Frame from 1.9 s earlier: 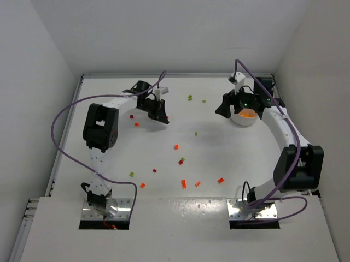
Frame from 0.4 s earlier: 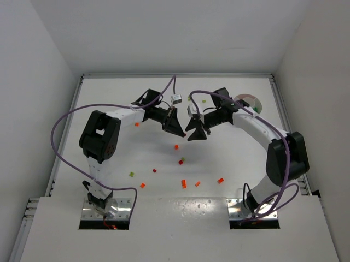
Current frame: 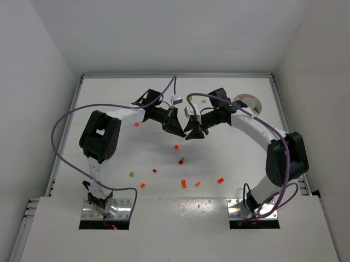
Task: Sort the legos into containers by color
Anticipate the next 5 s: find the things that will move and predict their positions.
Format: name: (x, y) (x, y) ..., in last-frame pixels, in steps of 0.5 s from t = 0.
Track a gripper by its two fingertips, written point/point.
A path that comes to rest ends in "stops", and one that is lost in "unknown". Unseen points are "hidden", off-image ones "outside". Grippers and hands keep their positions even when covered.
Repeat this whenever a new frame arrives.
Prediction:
small red lego brick: (185, 135) (184, 136) (199, 123) (226, 89) hidden hidden hidden hidden hidden hidden hidden
robot's left gripper: (185, 136)/(185, 136) (184, 136)/(185, 134) (164, 113)/(169, 111) (145, 100)/(161, 103) (147, 102)/(163, 106) (151, 105)/(166, 110) (151, 106)/(166, 111) (153, 108)/(168, 113) (147, 131)/(159, 137) (122, 120)/(135, 119) (124, 123)/(136, 121)
robot's right gripper: (185, 139)/(183, 132) (184, 136)/(184, 135) (198, 126)/(198, 125) (234, 88)/(234, 87) (247, 91)/(248, 91) (249, 92)/(249, 92) (250, 94)/(252, 92) (248, 93)/(251, 89) (219, 116)/(221, 110) (186, 158)/(182, 148) (178, 162)/(174, 155)

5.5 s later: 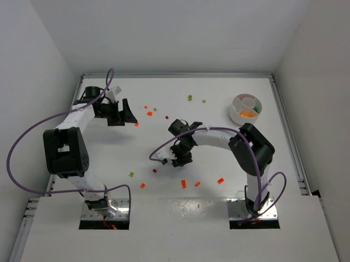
robot's left gripper: (125, 124)/(137, 121) (126, 125)/(138, 122) (126, 124)/(138, 121) (125, 118)/(138, 114) (124, 119)/(137, 115) (124, 119)/(137, 115) (122, 119)/(135, 115) (113, 118)/(127, 113) (112, 122)/(126, 117) stops
robot's right gripper: (181, 166)/(176, 159) (180, 165)/(179, 162) (181, 134)/(181, 132) (234, 84)/(236, 82) (241, 92)/(243, 91) (241, 94)/(246, 92) (181, 130)/(181, 126) (159, 165)/(159, 160) (154, 173)/(155, 166) (154, 172)/(155, 167) (157, 168)/(158, 166)

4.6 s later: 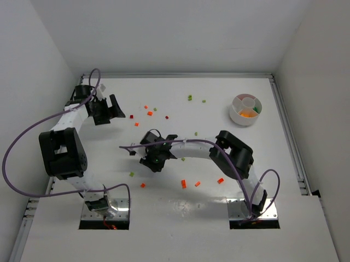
robot's left gripper: (110, 122)/(125, 116) (111, 121)/(125, 116) (127, 116)/(142, 117) (137, 110)/(152, 113) (137, 108)/(153, 112) (124, 108)/(141, 108) (116, 112)/(132, 111) stops
robot's right gripper: (154, 171)/(155, 167) (161, 166)/(162, 165) (210, 109)/(211, 108) (250, 91)/(251, 90) (245, 97)/(249, 96) (231, 88)/(234, 87) (173, 119)/(176, 116) (167, 123)/(172, 120) (165, 121)/(170, 117) (167, 118)/(167, 117) (214, 87)/(214, 86)

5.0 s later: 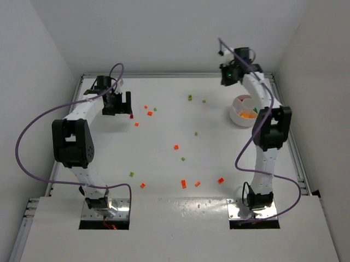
robot's left gripper: (115, 114)/(132, 113) (115, 114)/(132, 114) (115, 114)/(132, 114) (114, 114)/(131, 113) (88, 111)/(103, 103) (83, 114)/(98, 105) (84, 114)/(98, 106) (85, 115)/(99, 106) (88, 115)/(102, 108) (121, 124)/(133, 124) (129, 123)/(138, 123)
robot's right gripper: (220, 84)/(221, 83) (246, 87)/(247, 87) (244, 95)/(246, 94) (234, 94)/(239, 93) (143, 112)/(150, 106) (128, 122)/(136, 114) (129, 121)/(137, 113) (132, 120)/(134, 118) (130, 122)/(137, 117) (152, 104)/(159, 99) (182, 121)/(190, 115)

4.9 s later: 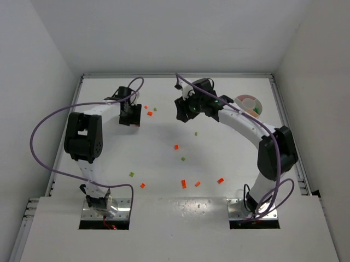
small red lego brick: hidden (131, 116) (130, 116) (130, 116) (130, 117) hidden hidden hidden hidden hidden (165, 144)
small orange lego brick: (137, 124) (137, 124) (137, 124) (137, 124) (137, 124) (142, 129) (148, 133) stops
robot's left gripper: (129, 124)/(139, 125) (128, 118)/(138, 118) (126, 115)/(132, 115) (126, 116)/(131, 116) (127, 117)/(132, 117) (136, 122)/(139, 122) (160, 128)/(161, 127) (162, 126)/(162, 125) (162, 127)/(163, 126) (162, 128)/(163, 126) (149, 126)/(153, 119)
robot's right gripper: (177, 116)/(184, 111) (187, 118)/(195, 112) (189, 124)/(197, 119) (187, 124)/(194, 120) (186, 125)/(193, 121) (188, 128)/(193, 123) (174, 127)/(178, 121) (164, 131)/(166, 124) (159, 130)/(160, 125) (159, 129)/(160, 126) (172, 133)/(172, 133)

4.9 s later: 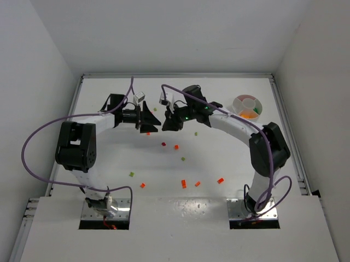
small red lego brick: (164, 144) (170, 142) hidden hidden hidden hidden hidden hidden hidden hidden hidden
robot's left gripper: (158, 130)/(161, 123) (131, 120)/(140, 115) (121, 123)/(131, 117) (122, 123)/(131, 117) (122, 123)/(132, 117) (122, 124)/(132, 117) (114, 92)/(131, 92) (120, 92)/(138, 94) (125, 97)/(143, 101) (125, 98)/(143, 102) (126, 100)/(144, 104)
robot's right gripper: (162, 129)/(163, 127) (175, 148)/(176, 144) (169, 149)/(172, 141) (168, 144)/(170, 136) (169, 144)/(171, 138) (171, 141)/(172, 139) (207, 101)/(209, 99) (238, 101)/(240, 100) (242, 96)/(245, 95) (245, 98)/(249, 97) (244, 98)/(249, 97)

